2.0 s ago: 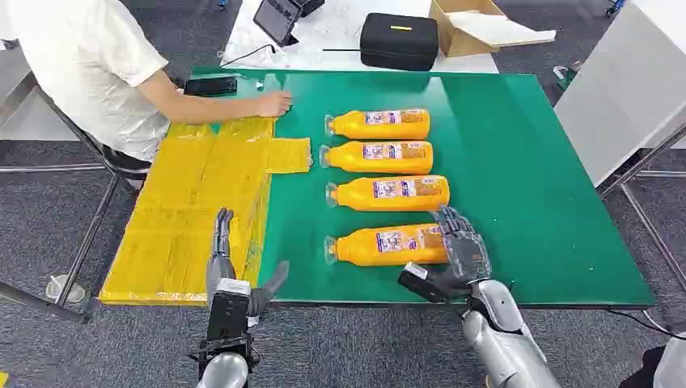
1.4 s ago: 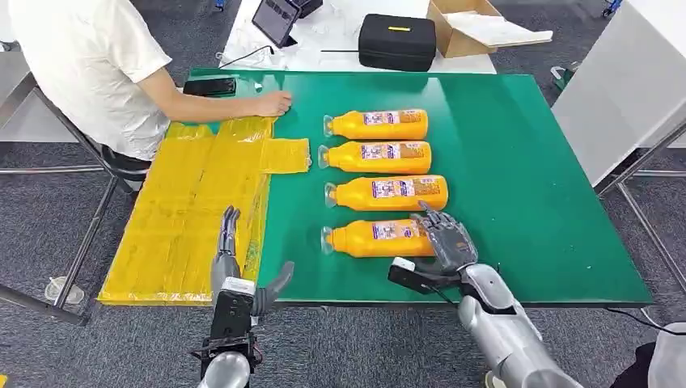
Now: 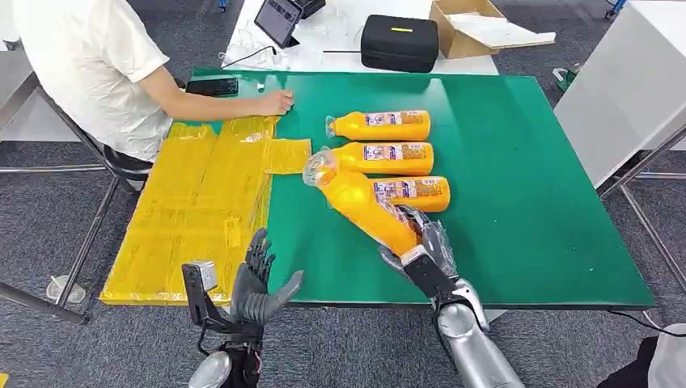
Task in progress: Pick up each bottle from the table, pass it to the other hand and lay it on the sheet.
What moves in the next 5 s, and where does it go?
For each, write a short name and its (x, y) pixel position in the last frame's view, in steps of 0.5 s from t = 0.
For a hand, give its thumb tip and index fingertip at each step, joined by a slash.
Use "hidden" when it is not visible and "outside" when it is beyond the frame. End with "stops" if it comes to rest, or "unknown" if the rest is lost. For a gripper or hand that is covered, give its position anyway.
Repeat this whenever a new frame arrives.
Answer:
orange detergent bottle: (368, 209) (301, 255) (277, 255) (238, 240) (215, 231) (218, 232) (222, 221) (225, 214) (225, 216) (225, 217) (227, 186)
orange detergent bottle: (390, 194) (390, 194) (390, 194) (392, 196) (395, 206) (398, 227) (399, 236) stops
left robot hand: (301, 271)/(264, 229) (318, 277)/(277, 233) (305, 268)/(278, 223) (267, 245)/(222, 225) (243, 234)/(197, 222) (239, 242)/(218, 212) (244, 235)/(233, 201) (261, 241)/(248, 199) (282, 259)/(266, 204) (303, 278)/(283, 209) (317, 284)/(296, 210)
right robot hand: (379, 249)/(399, 208) (330, 289)/(333, 241) (316, 298)/(320, 245) (323, 309)/(337, 245) (335, 308)/(359, 241) (354, 290)/(392, 230) (364, 284)/(406, 227) (379, 283)/(414, 226) (403, 278)/(427, 222) (426, 274)/(441, 218) (424, 263)/(435, 210)
human hand on the left: (288, 94)/(294, 102) (288, 93)/(292, 101) (293, 104)/(298, 111) (332, 156)/(339, 163) (356, 179)/(364, 187) (358, 158)/(363, 169) outside outside outside (222, 201)/(229, 219) (240, 162)/(249, 175)

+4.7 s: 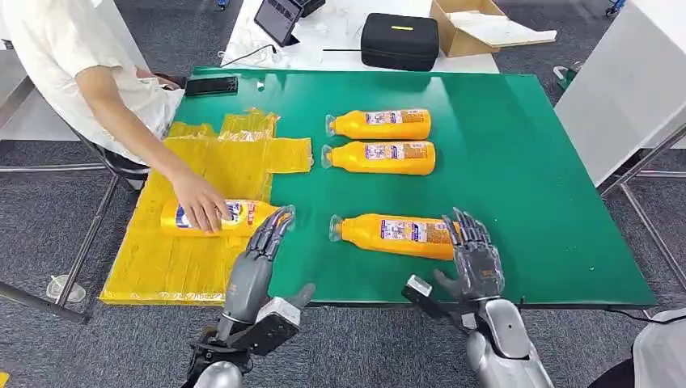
orange detergent bottle: (225, 218) (229, 165) (232, 123) stops
orange detergent bottle: (399, 236) (398, 231) (398, 227) (401, 223) (377, 228) (332, 240) (303, 246) (265, 238) (206, 224) (193, 224) (194, 232)
orange detergent bottle: (381, 158) (381, 158) (381, 158) (381, 158) (381, 158) (381, 158) (381, 158) (385, 164) (395, 198) (399, 237) (399, 237)
left robot hand: (312, 285)/(290, 211) (320, 283)/(299, 209) (328, 281)/(308, 207) (333, 279)/(313, 205) (328, 269)/(294, 218) (330, 278)/(298, 230) (324, 266)/(287, 229) (290, 243)/(241, 221) (242, 221)/(196, 204) (233, 221)/(211, 193) (237, 228)/(222, 196)
right robot hand: (435, 272)/(446, 217) (416, 257)/(428, 206) (402, 243)/(414, 199) (405, 239)/(416, 206) (390, 267)/(396, 220) (342, 283)/(351, 232) (315, 297)/(323, 238) (320, 291)/(340, 225) (385, 269)/(433, 207) (454, 261)/(514, 203) (452, 265)/(502, 207)
human hand on the left: (222, 201)/(229, 219) (253, 135)/(262, 147) (283, 84)/(292, 91) (312, 94)/(316, 102) (314, 92)/(317, 100) (314, 91)/(317, 99) (321, 94)/(324, 103) (342, 124)/(346, 134) (357, 186)/(366, 196) (353, 193)/(360, 205) (337, 129)/(341, 140)
human hand on the right: outside outside outside outside outside outside outside outside outside (649, 164)/(639, 182) (682, 167)/(675, 178)

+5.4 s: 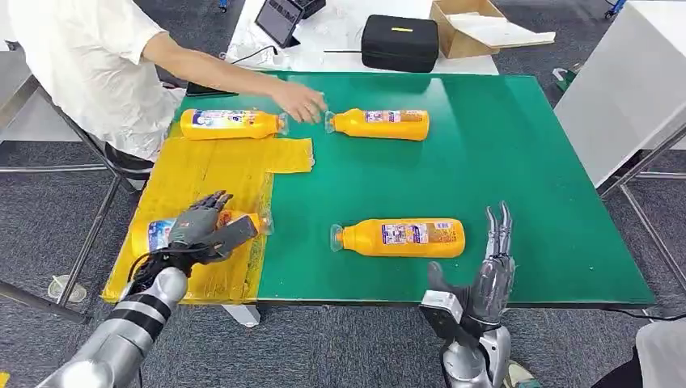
orange detergent bottle: (199, 232) (200, 230) (200, 230) (204, 204) (214, 162) stops
orange detergent bottle: (399, 237) (399, 237) (399, 237) (399, 237) (399, 235) (400, 226) (400, 220) (373, 232) (330, 253) (311, 248) (311, 245)
left robot hand: (242, 226)/(232, 194) (270, 244)/(267, 188) (297, 270)/(294, 202) (321, 278)/(304, 206) (324, 273)/(303, 202) (328, 274)/(308, 202) (330, 272)/(307, 200) (331, 274)/(302, 212) (332, 280)/(297, 234) (328, 265)/(296, 204) (325, 255)/(300, 209)
right robot hand: (434, 264)/(490, 208) (420, 259)/(486, 210) (424, 262)/(452, 209) (430, 261)/(448, 207) (414, 259)/(426, 205) (412, 246)/(422, 203) (413, 242)/(425, 208) (389, 262)/(400, 222) (349, 294)/(357, 241) (325, 297)/(337, 246) (323, 297)/(337, 247)
human hand on the left: (319, 101)/(327, 110) (329, 115)/(332, 130) (292, 141)/(293, 158) (232, 172)/(230, 192) (228, 124)/(232, 139) (274, 91)/(277, 102) (310, 83)/(312, 93) (314, 81)/(318, 90) stops

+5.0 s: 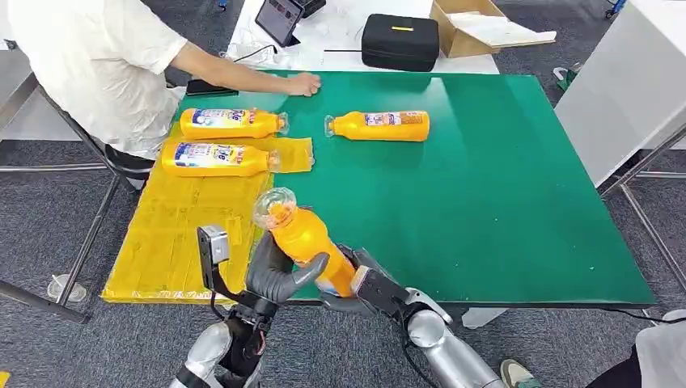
orange detergent bottle: (219, 160) (219, 160) (219, 160) (219, 160) (219, 160) (219, 160) (219, 160) (219, 160) (221, 154) (224, 143) (224, 143)
orange detergent bottle: (311, 245) (255, 236) (211, 232) (210, 245) (204, 244) (205, 239) (205, 236) (209, 196) (217, 182) (222, 170) (222, 170)
orange detergent bottle: (378, 125) (382, 128) (387, 149) (399, 223) (404, 238) (404, 239) (404, 239) (404, 239) (404, 238) (402, 236) (402, 225)
left robot hand: (325, 255)/(300, 209) (281, 247)/(254, 199) (248, 241)/(221, 196) (251, 246)/(240, 213) (251, 243)/(237, 204) (259, 248)/(247, 205) (269, 257)/(267, 205) (318, 281)/(298, 213) (324, 280)/(297, 209) (332, 274)/(305, 205) (334, 275)/(308, 205)
right robot hand: (323, 297)/(337, 247) (373, 274)/(414, 220) (414, 259)/(472, 200) (409, 269)/(452, 207) (382, 265)/(432, 208) (381, 264)/(426, 210) (377, 266)/(415, 210) (418, 271)/(435, 218) (419, 272)/(436, 220) (413, 263)/(427, 204) (411, 246)/(427, 199)
human hand on the left: (316, 78)/(318, 87) (339, 101)/(336, 113) (359, 137)/(350, 152) (368, 209)/(354, 228) (357, 194)/(350, 209) (297, 114)/(301, 127) (197, 197)/(191, 223) (203, 175)/(200, 197) (223, 147)/(226, 177) (225, 137)/(229, 164) (254, 78)/(258, 89)
human hand on the right: outside outside outside (661, 173)/(646, 196) (677, 177)/(661, 199) outside outside outside outside outside outside

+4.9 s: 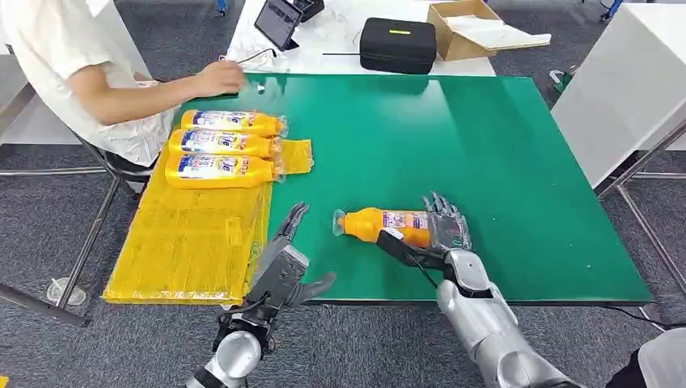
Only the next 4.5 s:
orange detergent bottle: (401, 227) (406, 217) (381, 218) (336, 230) (316, 234) (303, 235) (266, 230) (245, 231) (230, 233) (218, 236)
left robot hand: (333, 275)/(308, 206) (334, 271)/(309, 203) (339, 273)/(305, 213) (334, 265)/(301, 217) (329, 258)/(292, 216) (325, 250)/(283, 215) (293, 239)/(241, 216) (273, 239)/(233, 215) (257, 241)/(235, 213) (244, 242)/(236, 211)
right robot hand: (409, 248)/(426, 197) (418, 238)/(431, 206) (393, 258)/(408, 215) (351, 274)/(365, 226) (331, 284)/(344, 230) (317, 291)/(330, 233) (336, 287)/(365, 225) (379, 278)/(412, 218) (425, 269)/(459, 212) (462, 262)/(496, 207)
human hand on the left: (240, 72)/(244, 83) (312, 104)/(314, 113) (311, 104)/(314, 111) stops

